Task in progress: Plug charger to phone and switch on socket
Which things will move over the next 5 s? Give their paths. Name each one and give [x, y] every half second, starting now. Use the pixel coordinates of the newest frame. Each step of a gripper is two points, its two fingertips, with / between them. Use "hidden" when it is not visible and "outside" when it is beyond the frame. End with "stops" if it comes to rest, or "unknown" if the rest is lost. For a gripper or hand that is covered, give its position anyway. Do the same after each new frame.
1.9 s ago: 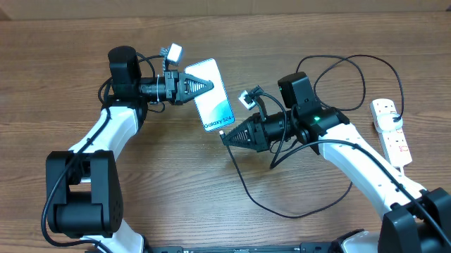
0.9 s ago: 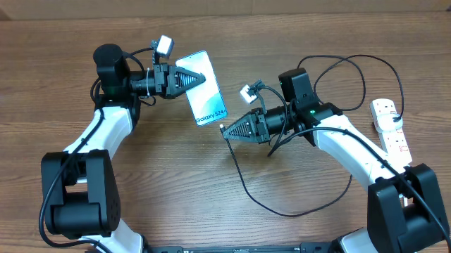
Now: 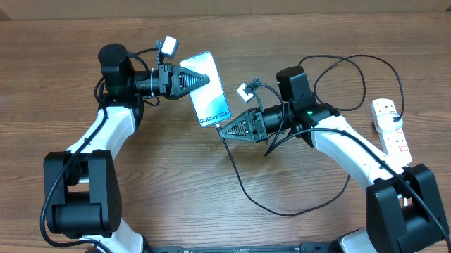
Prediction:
robot's right gripper: [222, 134]/[222, 134] [221, 133]/[221, 133] [221, 132]/[221, 132] [221, 132]/[221, 132] [221, 132]/[221, 132] [221, 132]/[221, 132] [221, 130]/[221, 130] [220, 129]/[220, 129] [220, 127]/[220, 127] [221, 128]/[221, 128] [229, 128]/[236, 123]

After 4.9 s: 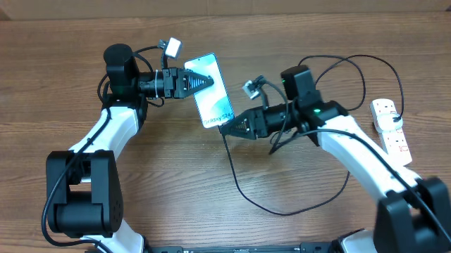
blue Galaxy smartphone: [209, 91] [209, 94] [209, 96] [209, 96] [209, 96] [210, 94] [212, 93] [210, 90] [214, 91] [221, 98] [220, 98]
robot's left gripper: [211, 82]/[211, 82] [209, 86]/[209, 86] [209, 87]/[209, 87] [210, 88]/[210, 88] [211, 88]/[211, 88] [213, 87]/[213, 87] [217, 86]/[217, 86] [219, 92]/[219, 92] [223, 94]/[223, 94] [228, 100]/[228, 100] [226, 98]/[226, 98]
robot's right gripper: [225, 130]/[230, 127] [240, 138]/[264, 128] [222, 144]/[243, 131] [227, 139]/[236, 133] [228, 136]/[228, 136] [227, 135]/[227, 135] [228, 135]/[228, 135] [226, 132]/[226, 132] [227, 135]/[228, 134] [221, 138]/[241, 129] [232, 144]/[243, 139]

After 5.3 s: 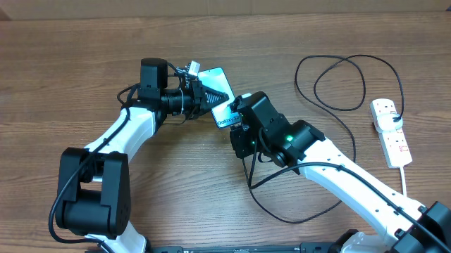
blue Galaxy smartphone: [220, 98] [220, 98] [220, 98] [220, 98] [220, 98] [221, 98] [229, 96] [225, 116] [219, 127] [218, 131] [215, 137]
black charging cable: [323, 127] [323, 127] [323, 127] [322, 127] [322, 127] [323, 128] [324, 128] [321, 132] [319, 135] stops
robot's left gripper: [226, 98]/[226, 98] [226, 98]/[226, 98] [226, 98]/[226, 98] [227, 98]/[227, 98] [227, 100]/[227, 100] [229, 100]/[229, 100] [236, 98]/[236, 98] [237, 129]/[237, 129] [220, 128]/[220, 128] [223, 138]/[223, 138] [215, 142]/[216, 141]
robot's right gripper: [234, 137]/[237, 136] [234, 137]/[240, 135] [237, 136]/[237, 136] [236, 135]/[236, 135] [235, 136]/[235, 136] [235, 138]/[236, 138] [227, 135]/[247, 127] [245, 134]/[283, 123] [251, 127]/[291, 120] [249, 127]/[289, 120] [248, 125]/[287, 119]

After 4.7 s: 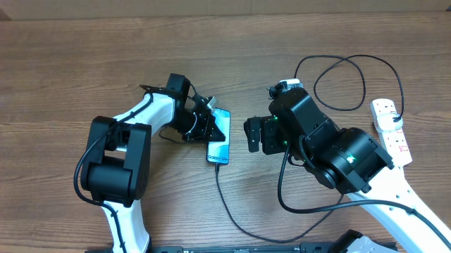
robot's left gripper: [221, 138]/[221, 138] [217, 138]/[217, 138] [217, 142]/[222, 140] [216, 143]/[227, 138] [211, 144]/[225, 141] [204, 142]/[220, 140] [199, 139]/[216, 135] [173, 138]/[203, 133] [129, 106]/[172, 104] [111, 114]/[157, 110] [111, 114]/[157, 110]
robot's right gripper: [249, 127]/[288, 120] [247, 125]/[287, 119] [246, 124]/[286, 118] [241, 115]/[280, 109] [231, 109]/[269, 104] [247, 101]/[287, 104] [251, 101]/[291, 104] [249, 100]/[288, 104] [305, 113]/[340, 132] [394, 113]/[412, 149] [425, 123]/[425, 123]

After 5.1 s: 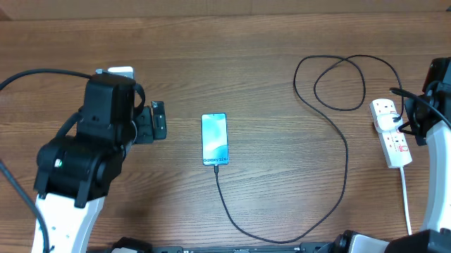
robot's left gripper: [109, 114]/[156, 111] [71, 133]/[123, 123] [38, 166]/[94, 149] [47, 198]/[102, 181] [52, 211]/[106, 194] stops
robot's right gripper: [425, 124]/[425, 124] [428, 128]/[428, 128] [413, 132]/[413, 132] [404, 132]/[404, 132] [402, 130]/[402, 130] [400, 132]/[400, 132] [400, 132]/[400, 132] [400, 131]/[400, 131] [398, 132]/[398, 132] [390, 139]/[390, 139] [419, 122]/[419, 122]

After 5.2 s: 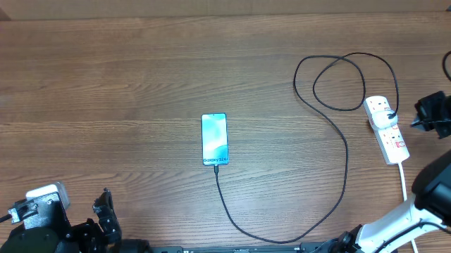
robot's left gripper: [52, 211]/[106, 194] [52, 211]/[106, 194] [52, 211]/[106, 194] [52, 211]/[106, 194] [52, 211]/[106, 194] [52, 211]/[106, 194] [52, 211]/[106, 194] [52, 211]/[106, 194] [52, 211]/[106, 194] [38, 246]/[92, 221] outside
robot's right gripper: [413, 126]/[413, 126] [397, 130]/[397, 130] [398, 126]/[398, 126] [397, 125]/[397, 125] [395, 126]/[395, 126] [398, 127]/[398, 127] [395, 125]/[395, 125] [392, 127]/[392, 127] [392, 133]/[392, 133] [424, 96]/[424, 96] outside

